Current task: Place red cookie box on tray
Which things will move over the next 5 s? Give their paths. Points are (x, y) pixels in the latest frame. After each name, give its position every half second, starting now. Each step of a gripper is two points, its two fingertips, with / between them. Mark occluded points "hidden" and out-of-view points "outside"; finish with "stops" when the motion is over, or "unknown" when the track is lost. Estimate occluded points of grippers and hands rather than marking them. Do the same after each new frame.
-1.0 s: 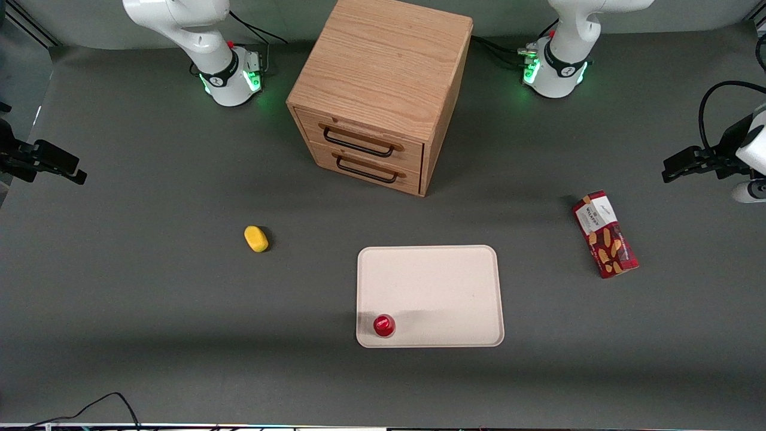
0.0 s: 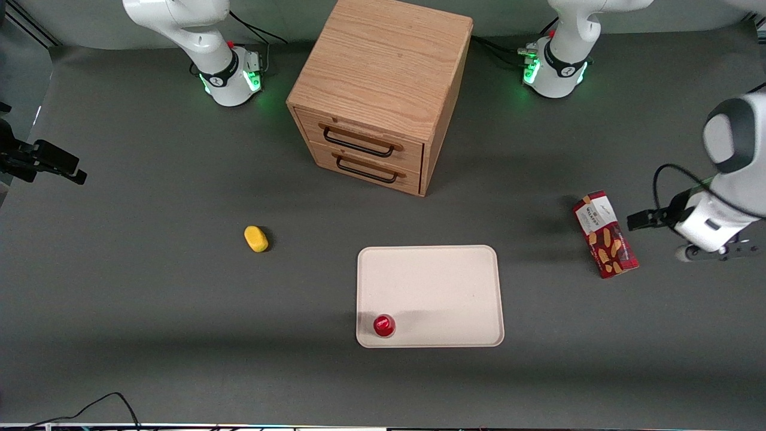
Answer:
red cookie box: (606, 235) (606, 235) (602, 233) (607, 223) (635, 190) (631, 181) (545, 232) (492, 274) (474, 280) (470, 284) (469, 284)
gripper: (630, 226)/(671, 223) (599, 245)/(630, 239) (603, 245)/(615, 242) (604, 236)/(606, 235) (649, 195)/(652, 195) (647, 187)/(650, 187) (525, 244)/(527, 244) (502, 290)/(504, 289) (480, 287)/(481, 286) (474, 292)/(476, 292) (468, 294)/(492, 284)

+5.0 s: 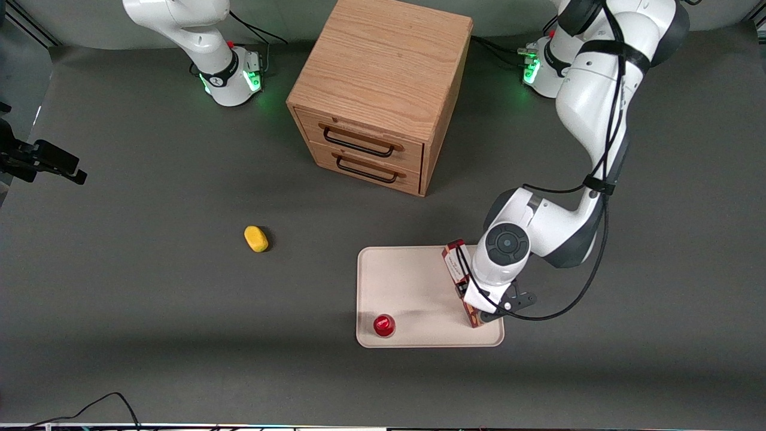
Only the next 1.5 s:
gripper: (469, 292)/(494, 282) (505, 249)/(545, 239) (592, 204)/(638, 199) (657, 175)/(707, 172)

